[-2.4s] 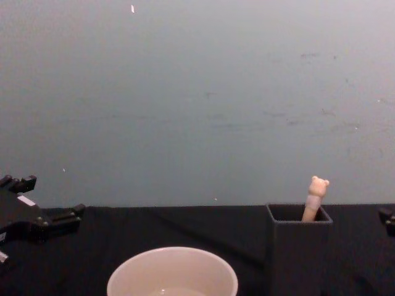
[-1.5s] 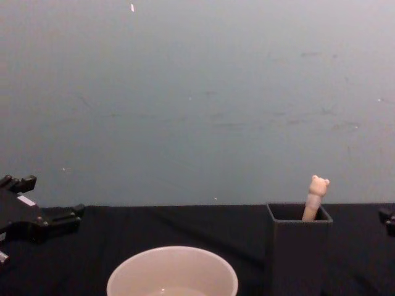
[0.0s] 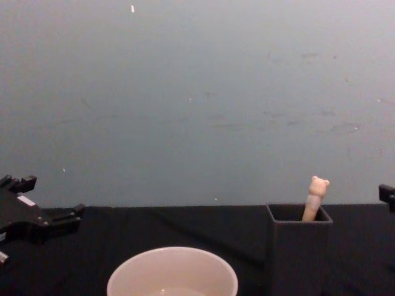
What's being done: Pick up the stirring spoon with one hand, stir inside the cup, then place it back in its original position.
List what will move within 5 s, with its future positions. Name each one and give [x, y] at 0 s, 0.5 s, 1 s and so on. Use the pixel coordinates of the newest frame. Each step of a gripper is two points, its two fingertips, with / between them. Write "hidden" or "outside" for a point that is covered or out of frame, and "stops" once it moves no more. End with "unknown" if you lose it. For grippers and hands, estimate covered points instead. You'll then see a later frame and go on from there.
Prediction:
robot's right gripper: [385, 192]/outside [366, 213]/outside [325, 208]/[363, 187] [299, 193]/[337, 182] [295, 197]/[332, 191] [294, 199]/[331, 193] [294, 199]/[331, 193] [295, 198]/[329, 192] [302, 197]/[322, 193] [310, 196]/[318, 195] [310, 196]/[318, 195]

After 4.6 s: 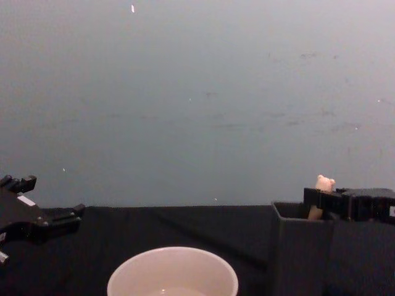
metal spoon with bear-shaped handle: [307, 237] [307, 237] [307, 232] [308, 213] [318, 175] [318, 141] [278, 144] [233, 187] [209, 234] [184, 256] [169, 265]
robot's right gripper: [310, 196]/[318, 195] [310, 196]/[318, 195] [308, 191]/[316, 190] [312, 169]/[320, 169] [330, 126]/[338, 128] [339, 83]/[346, 87] [290, 86]/[297, 89] [235, 129]/[242, 130] [203, 182]/[211, 179] [169, 217]/[178, 211] [150, 215]/[159, 210]

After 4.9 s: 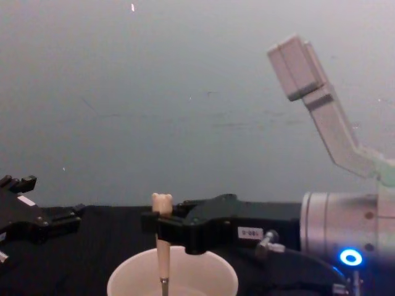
metal spoon with bear-shaped handle: [164, 269] [188, 250] [212, 249] [180, 261] [156, 254] [173, 237] [198, 245] [193, 249] [174, 240] [175, 238] [204, 244]
robot's right gripper: [149, 219]/[158, 213] [172, 197]/[181, 193] [201, 199]/[209, 195] [185, 217]/[193, 212] [139, 208]/[149, 203] [157, 185]/[167, 182] [199, 193]/[208, 190] [183, 220]/[192, 215] [151, 202]/[161, 198] [177, 180]/[187, 177] [205, 192]/[214, 188]

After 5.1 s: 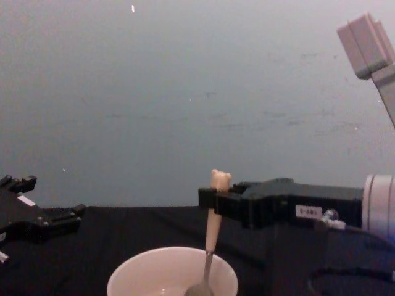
metal spoon with bear-shaped handle: [210, 245] [178, 252] [187, 232] [203, 205] [219, 178] [260, 145] [301, 134] [327, 146] [318, 178] [315, 207] [311, 223]
robot's right gripper: [205, 197]/[214, 193] [173, 201]/[182, 197] [184, 185]/[194, 182] [199, 183]/[208, 181] [224, 131]/[233, 133] [272, 86]/[281, 91] [333, 72]/[341, 78] [342, 98]/[350, 103] [325, 130]/[334, 133] [317, 162]/[326, 164] [314, 181]/[323, 182]

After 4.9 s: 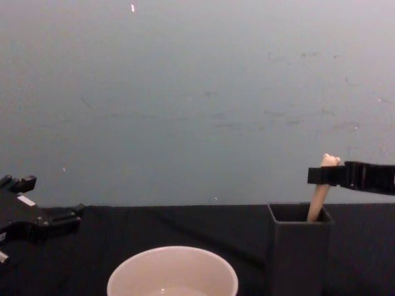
metal spoon with bear-shaped handle: [311, 222] [310, 229] [310, 228] [308, 234] stops
robot's right gripper: [314, 177]/[323, 179] [314, 185]/[323, 186] [314, 184]/[323, 185] [304, 182]/[327, 185] [296, 181]/[337, 186] [308, 130]/[351, 135] [340, 160]/[390, 151] [348, 231]/outside [347, 237]/[394, 220] stops

